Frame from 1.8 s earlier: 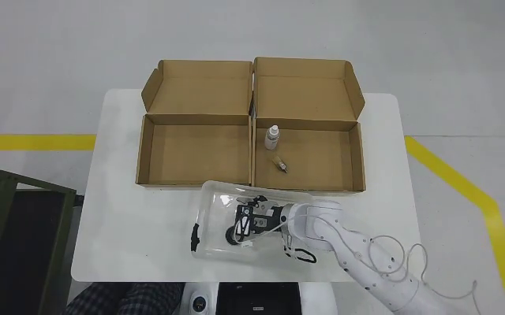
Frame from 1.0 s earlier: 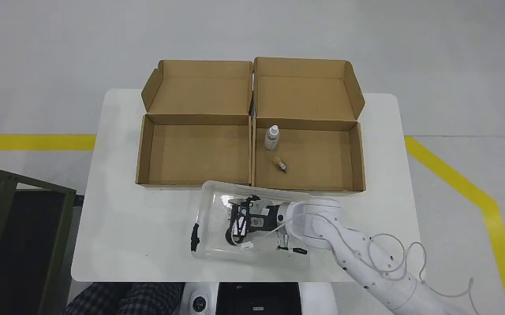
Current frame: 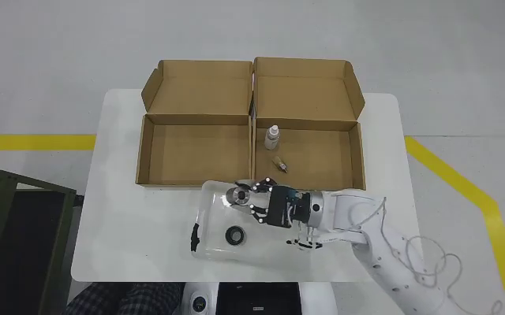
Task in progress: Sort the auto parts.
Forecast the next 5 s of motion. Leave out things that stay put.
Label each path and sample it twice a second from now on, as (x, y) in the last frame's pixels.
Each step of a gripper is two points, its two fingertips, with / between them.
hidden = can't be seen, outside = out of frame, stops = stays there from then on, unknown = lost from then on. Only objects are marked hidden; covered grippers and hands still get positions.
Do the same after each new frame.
silver metal bushing: (238, 196) (237, 181) (236, 167) (227, 155) hidden hidden hidden hidden hidden (228, 163) (228, 163)
robot's right gripper: (231, 204)/(235, 186) (238, 193)/(243, 176) (227, 173)/(232, 158) (219, 159)/(224, 147) (222, 161)/(226, 149) (219, 167)/(224, 154) (213, 169)/(220, 148) (209, 194)/(214, 168) (218, 231)/(221, 202) (228, 249)/(229, 215) (234, 250)/(235, 216)

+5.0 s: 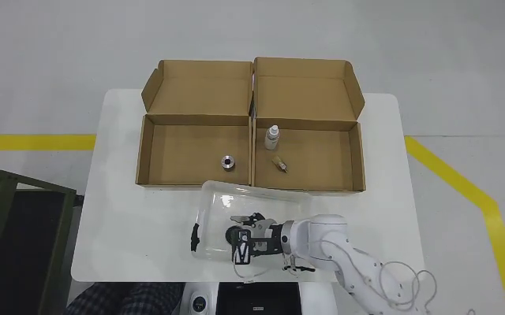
black cylindrical sleeve: (234, 235) (234, 235) (229, 234) (228, 230) (234, 218) (248, 205) (251, 192) (247, 179) (242, 167) (231, 152) (223, 139)
robot's right gripper: (233, 250)/(235, 216) (232, 252)/(232, 215) (227, 246)/(227, 224) (223, 244)/(223, 220) (227, 232)/(229, 206) (240, 218)/(245, 191) (249, 211)/(256, 183) (249, 200)/(258, 173) (235, 181)/(243, 156) (221, 163)/(229, 141) (216, 150)/(225, 130)

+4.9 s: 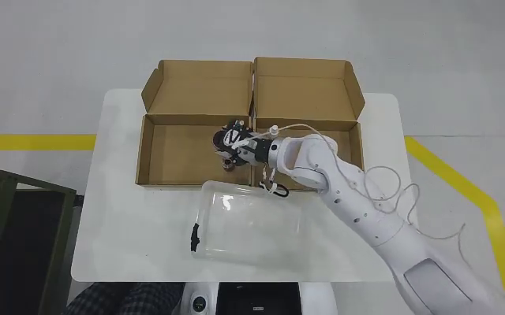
robot's right gripper: (216, 152)/(225, 132) (217, 142)/(226, 124) (218, 140)/(228, 123) (217, 144)/(228, 125) (210, 151)/(229, 114) (203, 165)/(226, 117) (238, 173)/(272, 124) (286, 175)/(330, 135) (327, 185)/(378, 156) (348, 192)/(402, 170) (348, 192)/(402, 170)

